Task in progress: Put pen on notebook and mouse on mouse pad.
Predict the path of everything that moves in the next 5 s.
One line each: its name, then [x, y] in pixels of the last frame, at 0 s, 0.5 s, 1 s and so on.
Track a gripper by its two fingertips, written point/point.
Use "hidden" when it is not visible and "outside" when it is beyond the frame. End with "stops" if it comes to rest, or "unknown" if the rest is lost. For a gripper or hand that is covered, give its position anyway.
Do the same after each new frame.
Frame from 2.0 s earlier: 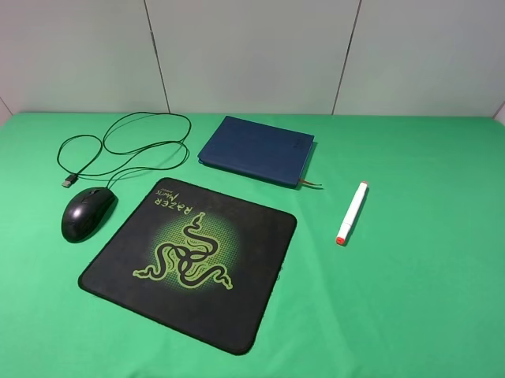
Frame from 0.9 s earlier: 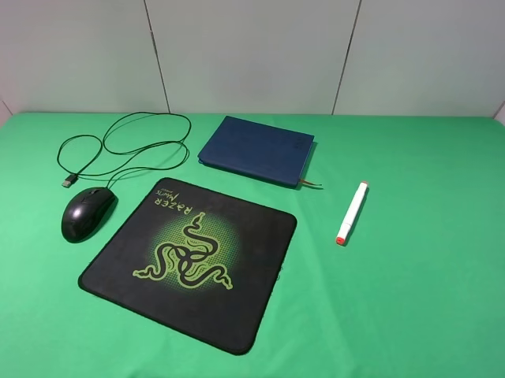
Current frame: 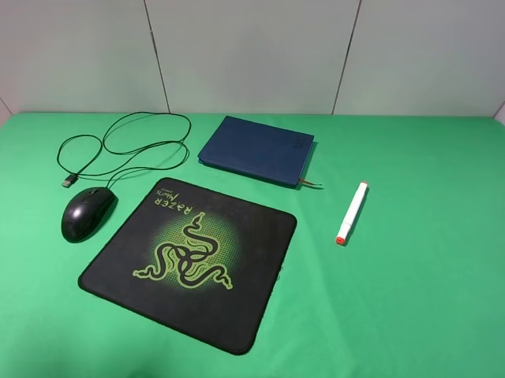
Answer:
black wired mouse: [88, 213] [88, 213] [88, 213] [88, 213] [88, 213] [80, 212] [80, 209] [71, 190] [93, 190] [137, 206] [171, 237]
left gripper: outside [0, 185]/[5, 180] [0, 197]/[58, 193] [28, 220]/[90, 216] [43, 221]/[103, 219] [57, 219]/[99, 218] [60, 218]/[96, 216] [50, 199]/[88, 198] [70, 200]/[110, 197] [115, 216]/[155, 214] [149, 246]/[190, 246]

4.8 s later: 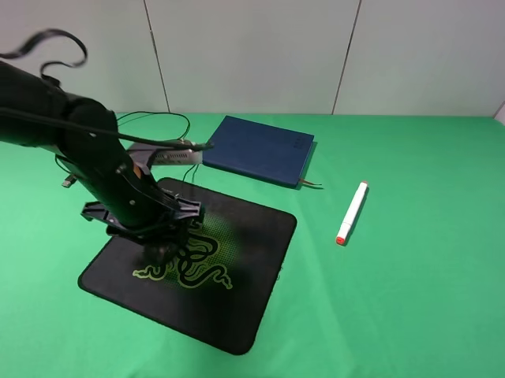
black wired mouse: [168, 235] [178, 241] [184, 245] stops
left gripper: [146, 245]/[186, 244] [155, 250]/[198, 250] [156, 253]/[208, 253] [140, 242]/[207, 243] [83, 210]/[163, 212] [6, 204]/[39, 195] outside outside outside outside outside

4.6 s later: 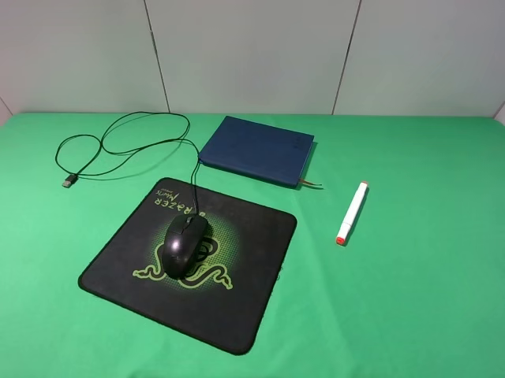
right gripper: outside outside outside outside outside [430, 124]/[503, 122] [350, 161]/[416, 161] [331, 198]/[390, 195] [330, 207]/[387, 201] [330, 212]/[385, 205] [331, 217]/[383, 208]

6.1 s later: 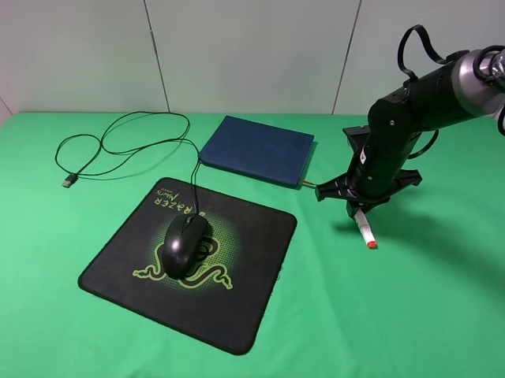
white marker pen with red ends: [359, 216] [338, 175] [318, 134] [282, 128] [259, 139] [258, 146] [257, 150] stops
right gripper: [352, 217]/[365, 213] [331, 177]/[344, 172] [310, 137]/[324, 132] [276, 131]/[288, 125] [254, 143]/[265, 136] [254, 151]/[263, 144] [242, 158]/[273, 139] [240, 159]/[275, 138] [271, 138]/[315, 115] [307, 113]/[361, 88] [369, 129]/[430, 97]

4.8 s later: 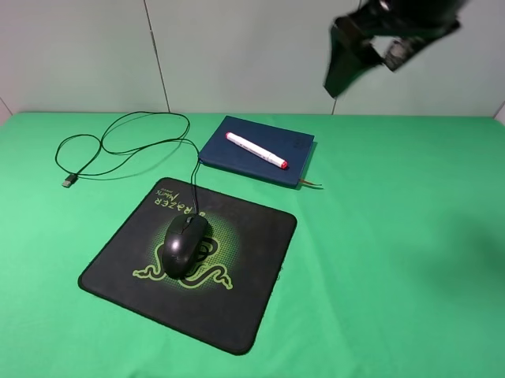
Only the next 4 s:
right gripper: [331, 97]/[391, 70] [431, 192]/[483, 165] outside outside outside outside outside outside outside

